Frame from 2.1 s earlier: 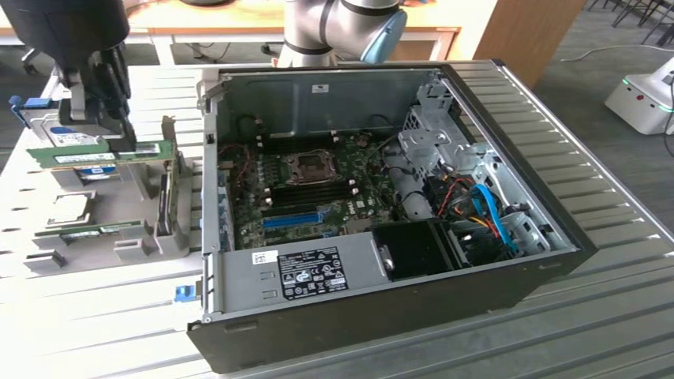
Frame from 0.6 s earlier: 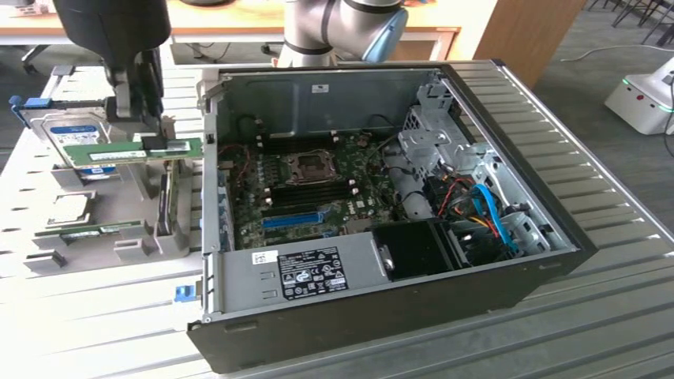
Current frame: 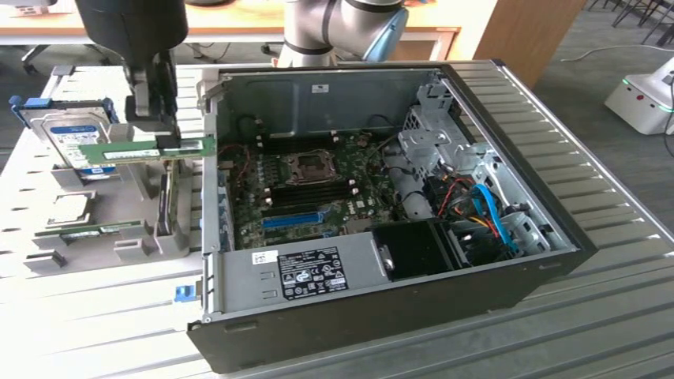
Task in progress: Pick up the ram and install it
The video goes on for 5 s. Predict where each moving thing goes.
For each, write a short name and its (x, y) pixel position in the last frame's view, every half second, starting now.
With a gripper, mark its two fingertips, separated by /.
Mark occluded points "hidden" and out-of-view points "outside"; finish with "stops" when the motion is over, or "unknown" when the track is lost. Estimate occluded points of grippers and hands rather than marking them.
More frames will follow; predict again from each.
green RAM stick: (148, 152) (158, 150) (169, 149) (181, 148) (194, 148) (207, 147) (220, 146) (231, 144) (242, 143) (254, 142) (266, 142)
black robot gripper: (167, 148)/(168, 143) (177, 148)/(178, 142) (189, 147)/(190, 142) (201, 146)/(202, 141) (214, 145)/(215, 140) (227, 144)/(228, 139) (240, 143)/(240, 137) (251, 142)/(251, 136) (262, 141)/(262, 136) (274, 140)/(274, 135) (287, 139)/(286, 134)

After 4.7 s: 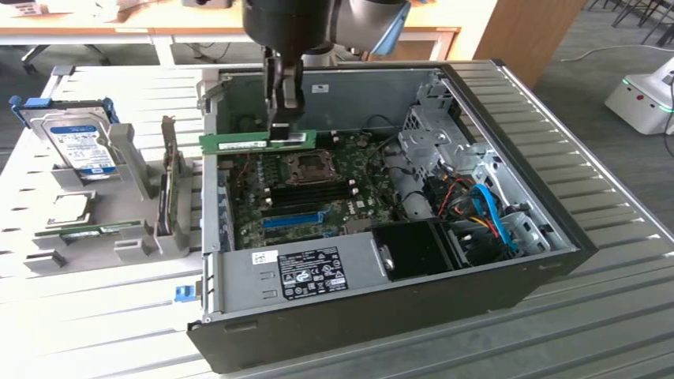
green RAM stick: (259, 142) (271, 141) (283, 140) (295, 139) (304, 139) (310, 138) (317, 138) stops
black robot gripper: (279, 140)/(279, 135) (291, 139)/(291, 134) (304, 138)/(303, 133) (316, 137)/(315, 132) (325, 137)/(324, 131) (332, 136)/(331, 131) (338, 136)/(337, 131) stops

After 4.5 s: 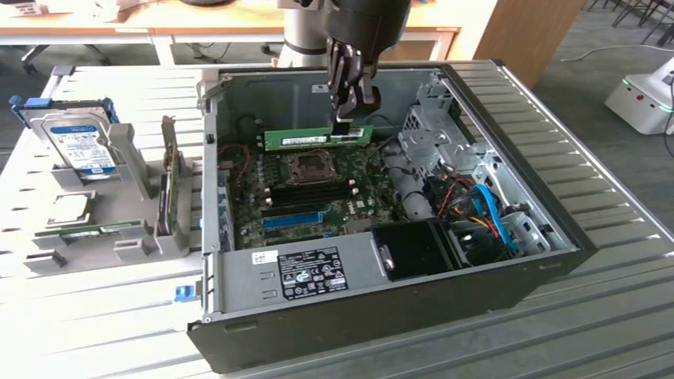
green RAM stick: (319, 138) (318, 136) (318, 135) (317, 133) (316, 132) (315, 131) (315, 131) (313, 127) (312, 124) stops
black robot gripper: (340, 136)/(339, 131) (339, 134)/(338, 129) (339, 133)/(338, 127) (338, 131)/(337, 126) (337, 130)/(336, 124) (336, 128)/(335, 123) (336, 127)/(335, 122) (334, 124)/(333, 119) (333, 121)/(332, 117) stops

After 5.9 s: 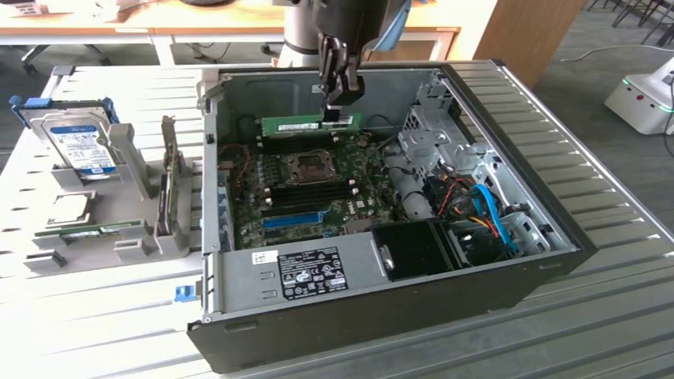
green RAM stick: (311, 125) (311, 128) (311, 130) (311, 130) (311, 130) (311, 131) (311, 132) (311, 136) (310, 140) (310, 144) (310, 148)
black robot gripper: (331, 122)/(330, 118) (331, 125)/(330, 121) (331, 127)/(330, 123) (331, 127)/(330, 123) (331, 128)/(330, 124) (331, 129)/(330, 125) (331, 130)/(329, 126) (330, 134)/(329, 130) (329, 138)/(328, 134) (329, 142)/(327, 137) (329, 146)/(327, 141)

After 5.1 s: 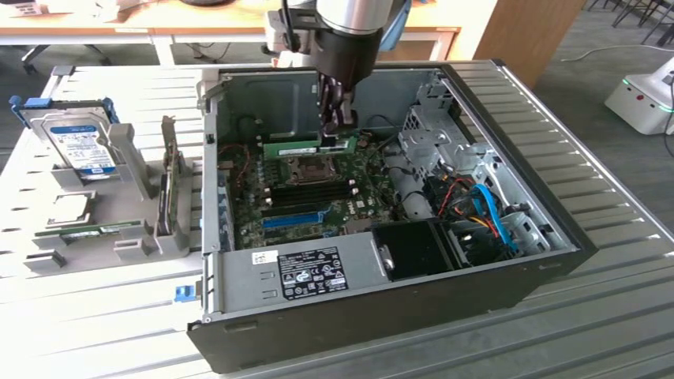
green RAM stick: (310, 148) (309, 152) (309, 156) (309, 159) (309, 162) (309, 165) (309, 167) (309, 169) (309, 171) stops
black robot gripper: (329, 146)/(327, 142) (328, 150)/(327, 146) (328, 154)/(327, 150) (327, 157)/(326, 153) (326, 160)/(325, 156) (326, 163)/(325, 158) (326, 165)/(325, 161) (325, 167)/(324, 163) (325, 170)/(324, 166) stops

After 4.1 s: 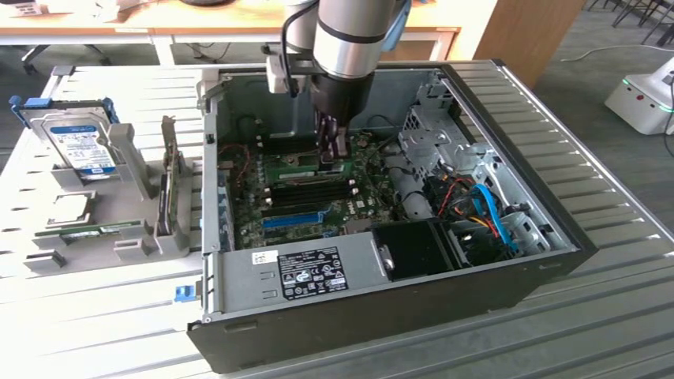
green RAM stick: (309, 172) (308, 174) (308, 177) (308, 179) (307, 180) (307, 181) (311, 180) stops

